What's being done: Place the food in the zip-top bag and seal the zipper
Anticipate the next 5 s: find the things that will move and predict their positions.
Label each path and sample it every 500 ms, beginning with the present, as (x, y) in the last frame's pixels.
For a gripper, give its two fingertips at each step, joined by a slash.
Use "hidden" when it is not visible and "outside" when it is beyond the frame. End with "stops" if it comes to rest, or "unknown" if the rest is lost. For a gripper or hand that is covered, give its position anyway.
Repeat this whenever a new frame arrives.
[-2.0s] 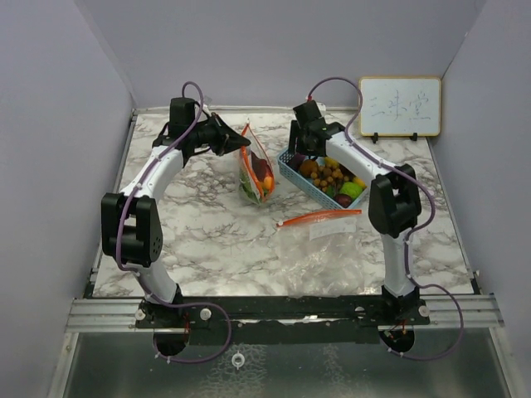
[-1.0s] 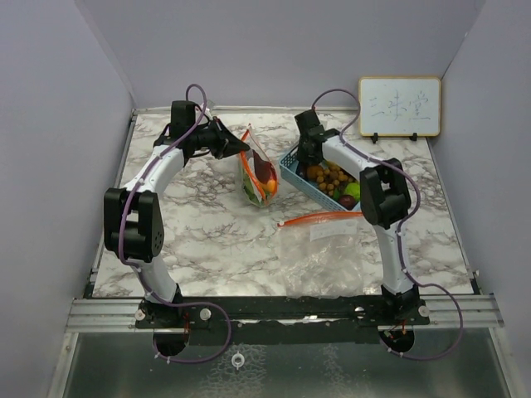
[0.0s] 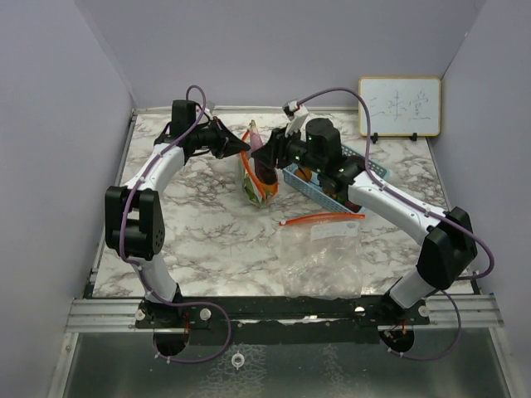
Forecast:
zip-top bag of vegetables: (259, 173) (255, 171) (255, 169) (255, 166) (257, 161) (256, 153) (250, 141) (246, 138) (250, 163) stops
purple eggplant: (261, 154) (261, 162) (259, 165) (258, 163) (259, 157) (256, 150) (247, 142) (241, 141) (244, 166) (241, 166) (240, 167)
robot's left gripper: (249, 146)/(249, 146) (248, 143)/(248, 143) (248, 140)/(248, 140) (249, 140)/(249, 140) (248, 141)/(248, 141) (249, 124)/(249, 124) (243, 129)/(243, 129) (221, 135)/(221, 135) (241, 131)/(241, 131) (248, 138)/(248, 138) (250, 140)/(250, 140)
robot's right gripper: (255, 152)/(261, 149) (255, 162)/(262, 158) (252, 164)/(259, 160) (250, 167)/(257, 164) (245, 163)/(270, 154) (264, 150)/(286, 144) (271, 155)/(273, 155) (269, 137)/(271, 137) (262, 149)/(283, 143) (297, 153)/(318, 153) (295, 175)/(316, 174)

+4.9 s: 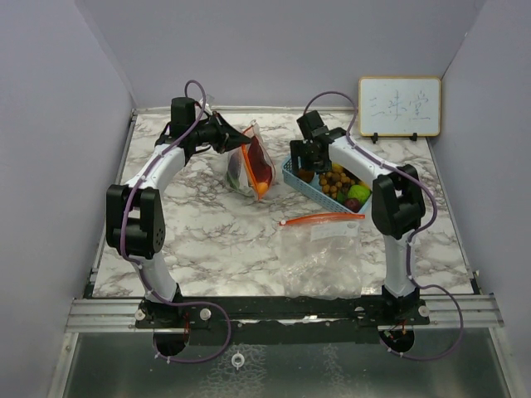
zip-top bag of vegetables: (251, 165) (251, 166) (251, 166) (251, 166) (251, 167) (252, 167) (250, 169) (250, 169) (249, 169) (244, 166) (243, 178)
purple eggplant: (240, 167) (240, 167) (240, 167) (240, 167) (239, 169) (240, 170) (239, 170) (239, 170) (239, 169) (236, 165) (235, 177)
brown potato: (305, 174) (305, 177) (305, 155) (276, 163) (265, 170) (261, 168) (257, 168) (256, 168) (255, 169) (246, 172) (246, 184)
robot's left gripper: (250, 140)/(250, 140) (251, 140)/(251, 140) (251, 141)/(251, 141) (251, 141)/(251, 141) (251, 142)/(251, 142) (250, 141)/(250, 141) (251, 141)/(251, 141) (251, 141)/(251, 141) (251, 143)/(251, 143) (220, 139)/(233, 128) (230, 119)/(240, 126)
robot's right gripper: (296, 174)/(317, 173) (296, 178)/(311, 178) (298, 152)/(314, 151) (257, 177)/(268, 172) (247, 161)/(260, 157) (248, 155)/(273, 146) (250, 100)/(276, 100) (247, 128)/(265, 131) (251, 132)/(252, 133) (253, 124)/(254, 124) (245, 126)/(246, 125)

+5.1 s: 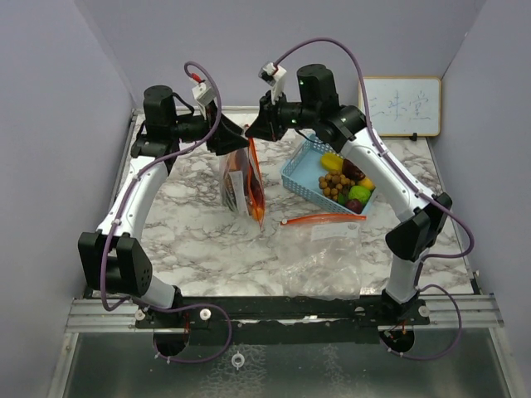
zip-top bag of vegetables: (242, 181) (264, 184) (257, 200) (279, 203) (268, 197) (271, 197) (274, 193) (272, 194) (271, 185) (266, 183) (260, 178)
purple eggplant: (235, 181) (257, 185) (247, 201) (271, 206) (251, 207) (251, 209) (255, 202) (251, 200) (251, 194) (246, 194) (240, 191)
brown potato: (246, 187) (263, 190) (250, 208) (273, 205) (266, 208) (268, 207) (269, 204) (265, 202) (265, 192) (262, 191) (258, 187)
robot's left gripper: (245, 131)/(249, 141) (246, 132)/(249, 150) (257, 128)/(258, 149) (268, 144)/(265, 163) (249, 132)/(251, 148) (257, 138)/(254, 161) (262, 143)/(259, 163) (264, 152)/(264, 152) (261, 147)/(261, 147) (261, 145)/(261, 145) (253, 139)/(253, 139)
robot's right gripper: (245, 133)/(246, 132) (258, 144)/(258, 143) (260, 152)/(260, 150) (262, 160)/(262, 158) (270, 163)/(270, 162) (267, 159)/(267, 158) (263, 154)/(263, 153) (263, 155)/(263, 154) (264, 152)/(267, 145) (261, 145)/(263, 140) (264, 143)/(265, 141)

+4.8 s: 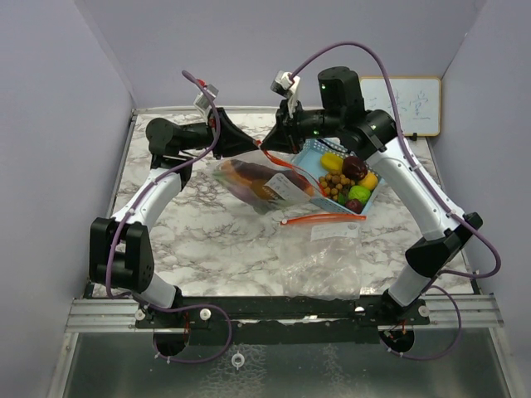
zip-top bag of vegetables: (265, 181) (251, 172) (247, 168) (215, 160) (190, 155) (184, 154) stops
clear bag with orange zipper: (321, 254) (321, 254) (321, 254) (321, 254) (321, 254) (319, 260) (309, 214) (293, 207) (287, 203) (288, 201) (289, 194)
purple eggplant: (246, 192) (231, 191) (229, 184) (207, 175) (182, 157) (176, 153) stops
brown potato: (262, 189) (252, 184) (245, 178) (216, 163) (189, 145) (182, 139) stops
robot's left gripper: (259, 143)/(259, 143) (247, 135)/(247, 135) (227, 124)/(227, 124) (210, 119)/(210, 119) (194, 125)/(205, 118) (234, 141)/(245, 138) (240, 143)/(249, 139) (256, 138)/(265, 138) (270, 143)/(273, 149) (274, 158)/(278, 165) (281, 173)/(281, 173)
robot's right gripper: (262, 145)/(262, 144) (272, 145)/(273, 144) (302, 174)/(304, 173) (311, 173)/(341, 161) (342, 217)/(374, 223) (336, 242)/(362, 248) (324, 196)/(325, 196) (307, 186)/(307, 185) (305, 184)/(306, 183) (304, 179)/(305, 178) (305, 171)/(306, 170)

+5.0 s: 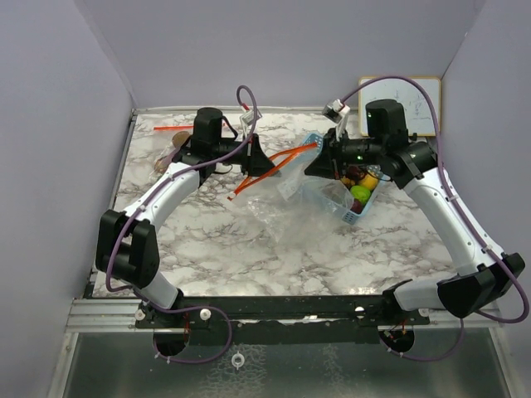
clear bag with orange zipper: (290, 194) (265, 165) (255, 145) (252, 145) (249, 145) (244, 154) (237, 158) (240, 158) (246, 160) stops
dark red apple: (354, 167) (354, 167) (354, 167) (354, 167) (354, 167) hidden (354, 167) (354, 167) (354, 167) (354, 167) (334, 162)
robot's left gripper: (281, 173)/(281, 173) (255, 144)/(255, 144) (249, 127)/(249, 127) (240, 134)/(240, 134) (237, 131)/(237, 131) (206, 133)/(206, 133) (214, 145)/(214, 145) (217, 139)/(217, 139) (235, 152)/(235, 152) (239, 153)/(239, 153) (239, 154)/(239, 154)
robot's right gripper: (305, 170)/(306, 169) (314, 138)/(329, 136) (259, 128)/(274, 129) (254, 115)/(271, 119) (257, 137)/(274, 139) (274, 157)/(293, 156) (263, 127)/(292, 125) (323, 152)/(351, 156) (342, 163)/(368, 167) (348, 167)/(366, 168) (321, 147)/(340, 149)

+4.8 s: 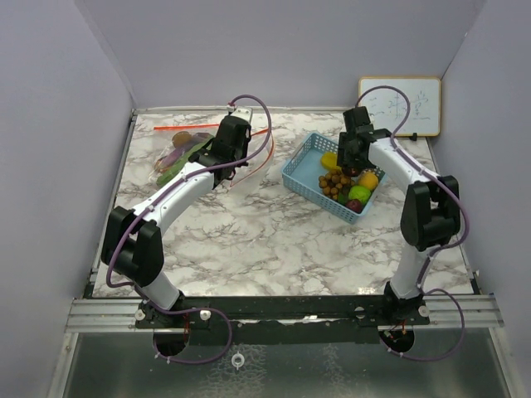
clear bag with orange zipper: (249, 161) (251, 159) (253, 158) (255, 167) (257, 177) (262, 174) (263, 171) (256, 169) (251, 168) stops
dark red apple: (353, 166) (312, 158) (271, 149) (270, 166) (270, 182) (277, 177) (272, 176) (252, 180) (237, 183) stops
robot's left gripper: (239, 153)/(239, 153) (242, 155)/(242, 155) (246, 143)/(246, 143) (251, 149)/(251, 149) (252, 166)/(252, 166) (261, 162)/(261, 162) (260, 155)/(260, 155) (240, 141)/(240, 141) (237, 152)/(237, 152) (241, 151)/(241, 151) (241, 150)/(241, 150)
robot's right gripper: (344, 164)/(364, 166) (266, 142)/(279, 144) (262, 146)/(275, 152) (262, 139)/(285, 145) (287, 144)/(315, 147) (281, 158)/(304, 159) (289, 146)/(290, 146) (290, 148)/(293, 148) (280, 155)/(304, 152) (321, 166)/(349, 169) (322, 188)/(350, 189)

